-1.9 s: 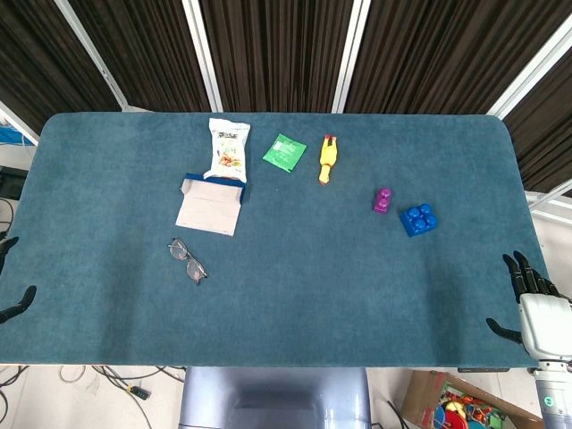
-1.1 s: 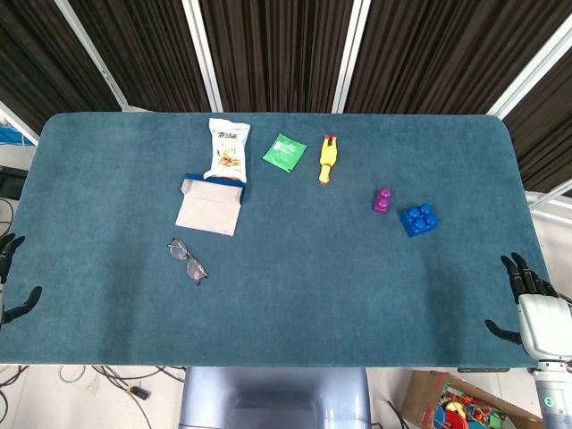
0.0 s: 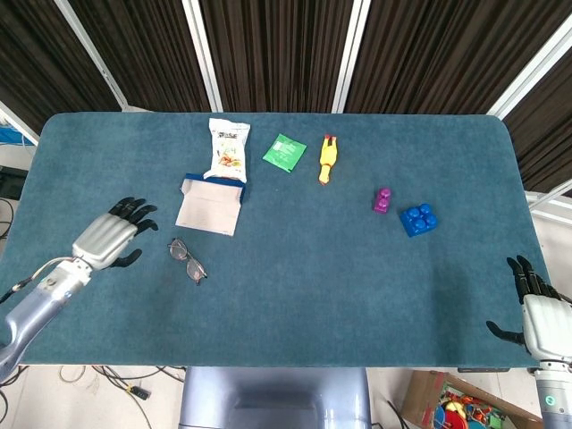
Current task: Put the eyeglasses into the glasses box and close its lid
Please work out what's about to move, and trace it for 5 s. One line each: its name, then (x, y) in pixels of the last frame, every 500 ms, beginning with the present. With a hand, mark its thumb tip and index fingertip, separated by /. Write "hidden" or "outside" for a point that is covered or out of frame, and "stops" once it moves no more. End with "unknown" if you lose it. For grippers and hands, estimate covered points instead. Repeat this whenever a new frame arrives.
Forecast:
thin-framed eyeglasses: (188, 261) (188, 261) (188, 261) (188, 261) (188, 259) (189, 252) (187, 238) (191, 205) (208, 200) stops
left robot hand: (140, 250)/(156, 228) (169, 256)/(180, 239) (184, 256)/(191, 246) (189, 256)/(195, 249) (189, 253)/(195, 248) (189, 247)/(194, 243) (186, 234)/(189, 231) (189, 201)/(191, 198) (206, 197)/(209, 193) (208, 197)/(211, 193) (211, 198)/(213, 193)

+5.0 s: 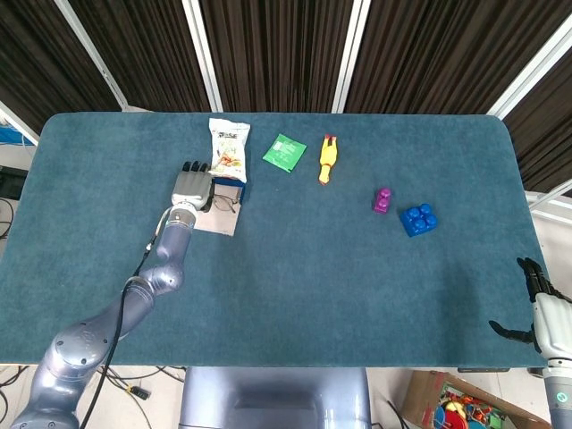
left robot hand: (211, 198)/(213, 193) (208, 195)/(210, 191) (211, 198)/(213, 193) (211, 192)/(214, 162) (194, 222)/(201, 192) (192, 226)/(197, 192) (202, 230)/(208, 197) (206, 229)/(212, 196) (209, 226)/(215, 193) (212, 217)/(216, 185) (213, 214)/(216, 184)

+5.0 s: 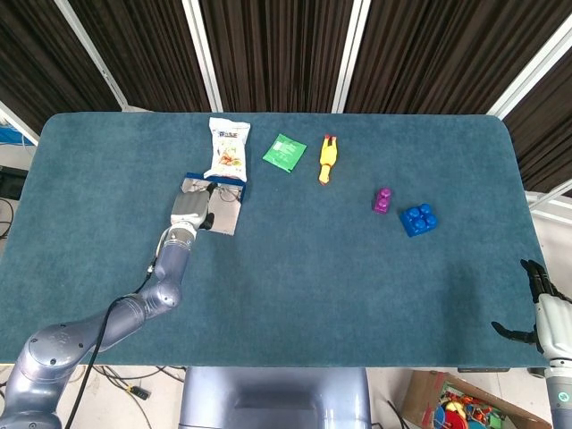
blue glasses box: (211, 203) (211, 203) (211, 203) (211, 203) (211, 203) (212, 199) (215, 191) (216, 185) (215, 187) (214, 190) (211, 200)
left robot hand: (213, 214)/(216, 184) (214, 218)/(219, 188) (203, 234)/(214, 198) (200, 235)/(212, 198) (205, 232)/(217, 198) (208, 227)/(220, 197) (210, 215)/(219, 192) (211, 203)/(219, 182) (208, 204)/(212, 187) (205, 207)/(208, 191) (198, 217)/(202, 201)

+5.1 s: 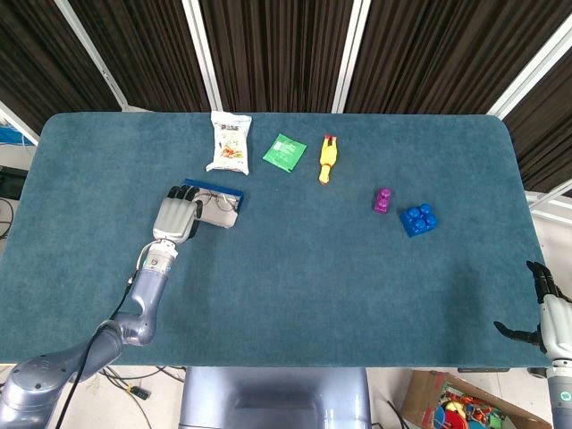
left robot hand: (197, 220)/(200, 204) (206, 209)/(209, 193) (207, 198)/(211, 181) (209, 193)/(213, 176) (210, 191)/(215, 170) (213, 188)/(219, 162) (216, 195)/(227, 163) (212, 208)/(226, 175) (214, 210)/(229, 179) stops

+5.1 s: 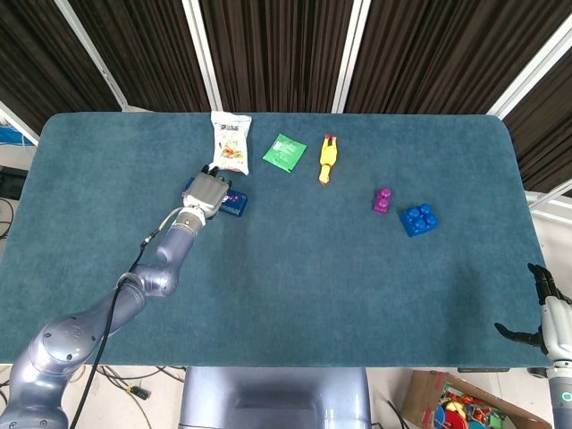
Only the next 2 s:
left robot hand: (215, 213)/(231, 182) (216, 214)/(231, 184) (210, 210)/(223, 172) (137, 239)/(146, 190) (85, 264)/(84, 211)
right robot hand: (495, 324)/(528, 264) (496, 324)/(528, 265) (497, 324)/(531, 264) (492, 315)/(525, 252) (489, 311)/(519, 247)

